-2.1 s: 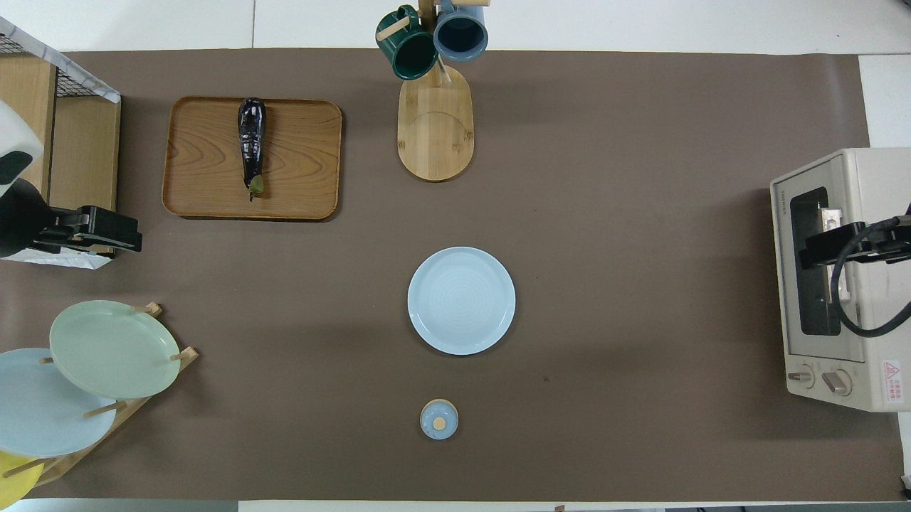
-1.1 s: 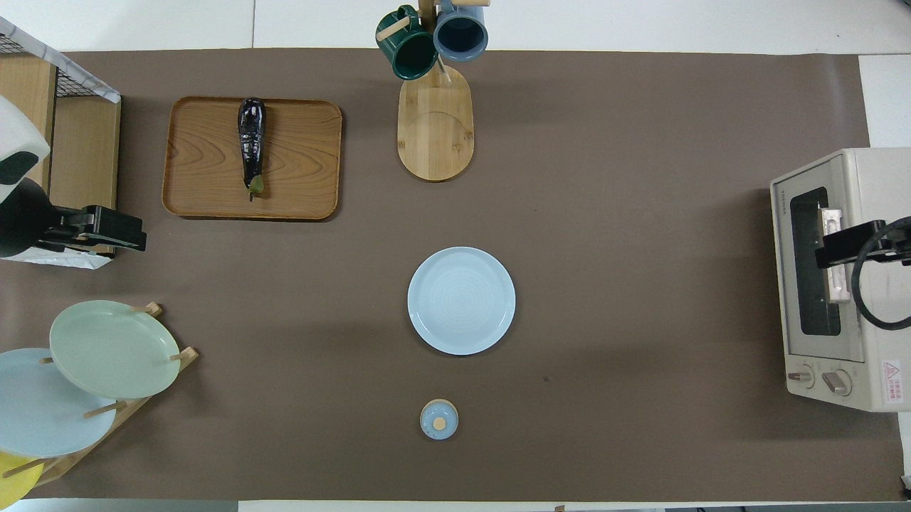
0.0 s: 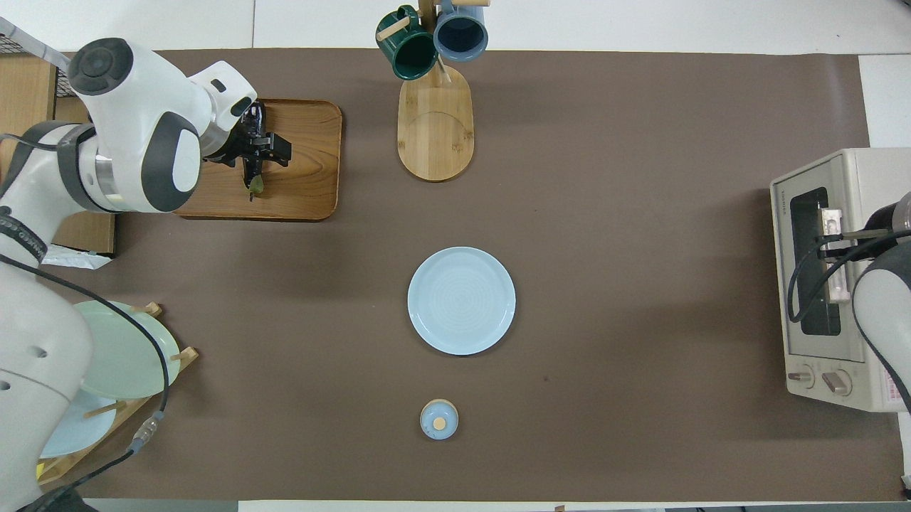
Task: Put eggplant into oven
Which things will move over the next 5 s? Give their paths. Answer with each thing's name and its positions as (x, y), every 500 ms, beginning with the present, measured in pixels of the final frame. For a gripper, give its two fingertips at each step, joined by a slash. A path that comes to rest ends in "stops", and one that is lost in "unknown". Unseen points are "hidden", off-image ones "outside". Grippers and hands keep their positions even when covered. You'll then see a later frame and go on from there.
purple eggplant: (252, 146) (252, 146) (252, 146) (255, 143) (265, 160) (339, 247) (440, 320) (452, 313) (455, 305) (455, 303) hidden
toaster oven door with glass window: (816, 260) (816, 260) (799, 260) (762, 263) (742, 266) stops
robot's left gripper: (281, 158)/(232, 159) (265, 133)/(216, 131) (276, 141)/(229, 138) (264, 142)/(244, 141) (259, 144)/(236, 146) (358, 246)/(333, 249) (454, 306)/(432, 309) (463, 298)/(443, 301) (470, 289)/(430, 294) (419, 248)/(362, 259) (257, 216)/(193, 222)
robot's right gripper: (834, 255)/(833, 255) (828, 262)/(827, 262) (795, 262)/(795, 262) (716, 253)/(715, 254) (684, 255)/(684, 255) (673, 254)/(672, 254) (658, 241)/(637, 243) (682, 239)/(630, 247) (682, 229)/(628, 236) (635, 225)/(579, 234) (458, 279)/(401, 288)

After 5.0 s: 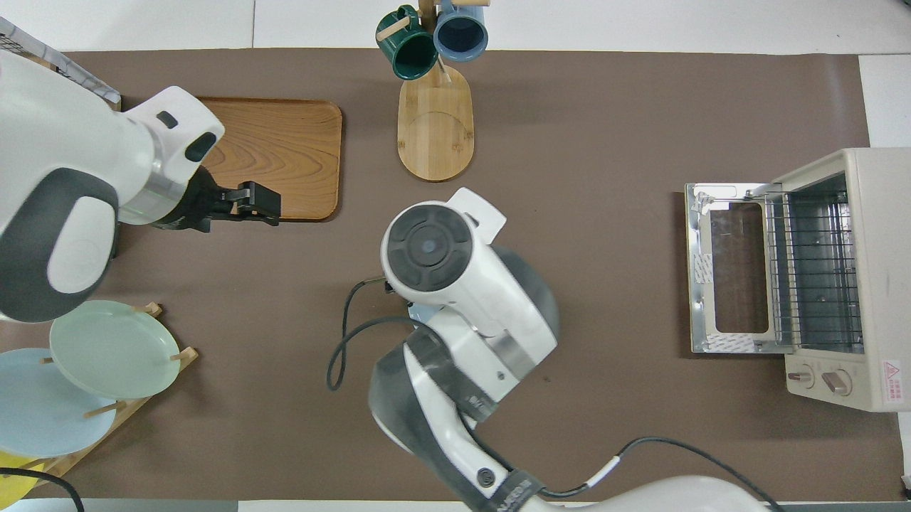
purple eggplant: hidden (455, 303) (455, 303) (476, 290) hidden hidden hidden (793, 239) (788, 253) (783, 272) hidden
light blue plate: (461, 300) (461, 300) (461, 300) (481, 289) hidden hidden hidden (803, 240) (803, 249) (803, 259) hidden
robot's left gripper: (271, 215)/(208, 222) (192, 238)/(121, 241) (175, 246)/(99, 248) (166, 244)/(88, 245) (174, 238)/(97, 240) (175, 234)/(99, 236) (178, 240)/(103, 242) stops
robot's right gripper: (471, 272)/(413, 281) (427, 297)/(382, 309) (427, 311)/(406, 317) (422, 311)/(421, 312) (503, 256)/(502, 256) (692, 237)/(691, 237) (714, 246)/(713, 247) (761, 263)/(760, 264) (775, 282)/(772, 284) (768, 272)/(737, 286) (671, 260)/(668, 261)

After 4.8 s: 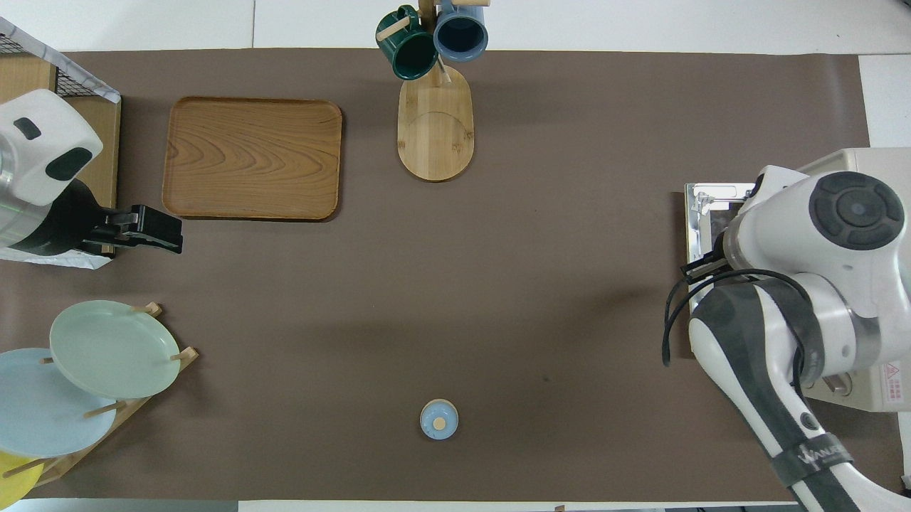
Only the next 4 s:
light blue plate: hidden hidden (811, 263) (811, 263) hidden (843, 263) stops
toaster oven door with glass window: (737, 267) (737, 267) (737, 267) (743, 266) (784, 261) (808, 260) stops
robot's right gripper: (710, 258)/(690, 267) (660, 266)/(659, 266) (682, 268)/(681, 268) (689, 267)/(688, 268) (770, 251)/(769, 251) (823, 252)/(822, 253) (823, 223)/(795, 232) (852, 212)/(777, 230) (858, 217)/(781, 234)

